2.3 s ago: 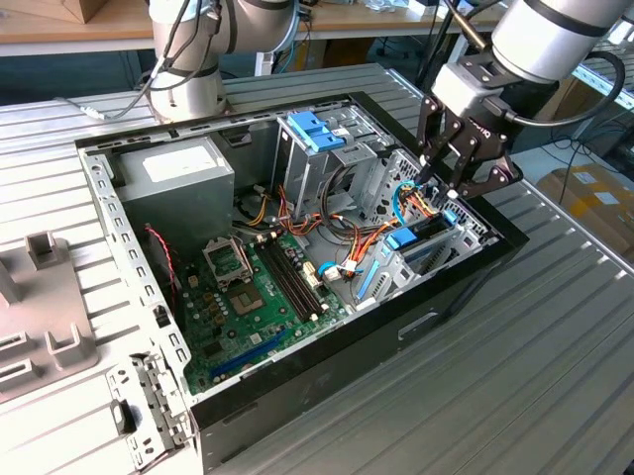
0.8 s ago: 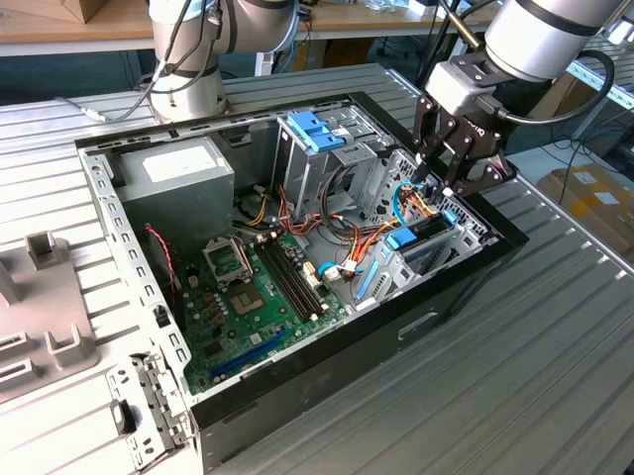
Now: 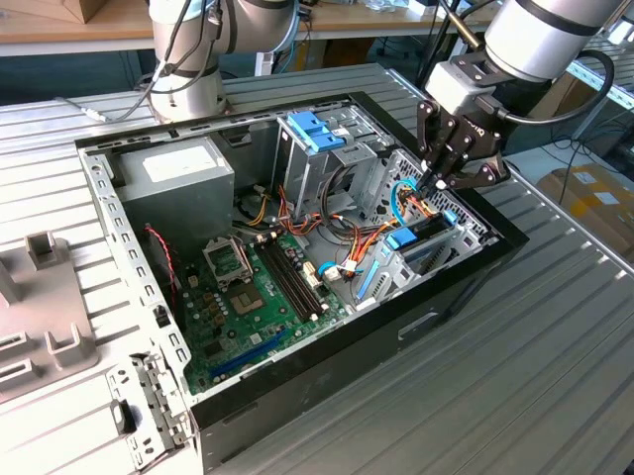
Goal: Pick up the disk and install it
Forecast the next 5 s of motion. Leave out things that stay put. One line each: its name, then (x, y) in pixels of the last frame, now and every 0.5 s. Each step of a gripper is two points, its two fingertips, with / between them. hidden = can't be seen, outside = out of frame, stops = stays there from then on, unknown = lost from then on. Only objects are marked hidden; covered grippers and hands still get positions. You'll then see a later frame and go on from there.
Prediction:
gripper: (427, 187)/(431, 191) (427, 187)/(430, 191) (427, 187)/(430, 191) (429, 189)/(432, 193) (431, 193)/(434, 196) (432, 194)/(435, 198) (433, 196)/(436, 200) (433, 197)/(436, 201) stops

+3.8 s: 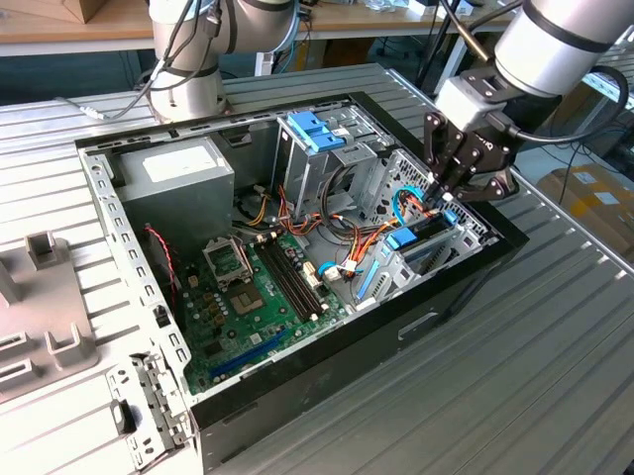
gripper: (434, 198)/(437, 202) (434, 200)/(437, 203) (434, 200)/(437, 204) (434, 202)/(437, 205) (434, 203)/(437, 207) (432, 205)/(435, 209) (432, 208)/(435, 211) (431, 210)/(434, 213) (430, 211)/(433, 215) stops

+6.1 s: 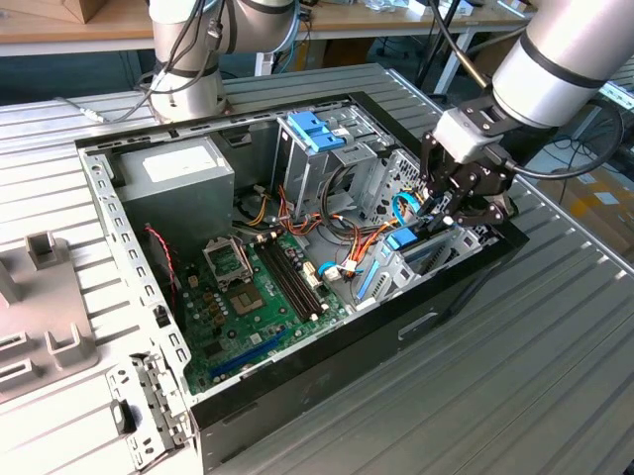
gripper: (430, 215)/(437, 223) (429, 212)/(439, 224) (433, 202)/(443, 215) (436, 196)/(446, 209) (436, 194)/(446, 206) (438, 195)/(438, 196) (435, 194)/(435, 195) (432, 201)/(432, 201) (431, 206)/(431, 207) (430, 210)/(431, 210) (430, 213)/(430, 214)

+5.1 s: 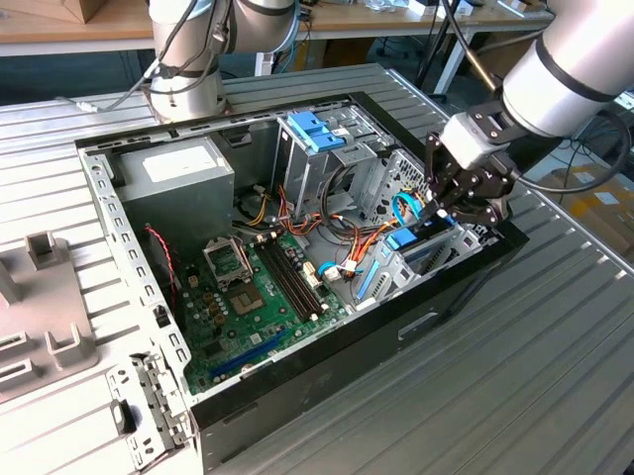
gripper: (430, 214)/(430, 214) (430, 215)/(431, 215) (437, 209)/(437, 209) (447, 202)/(448, 202) (456, 196)/(456, 197) (465, 190)/(465, 191) (473, 185)/(473, 185) (480, 180)/(480, 180) (482, 177)/(482, 177) (480, 181)/(480, 181) (477, 185)/(477, 186)

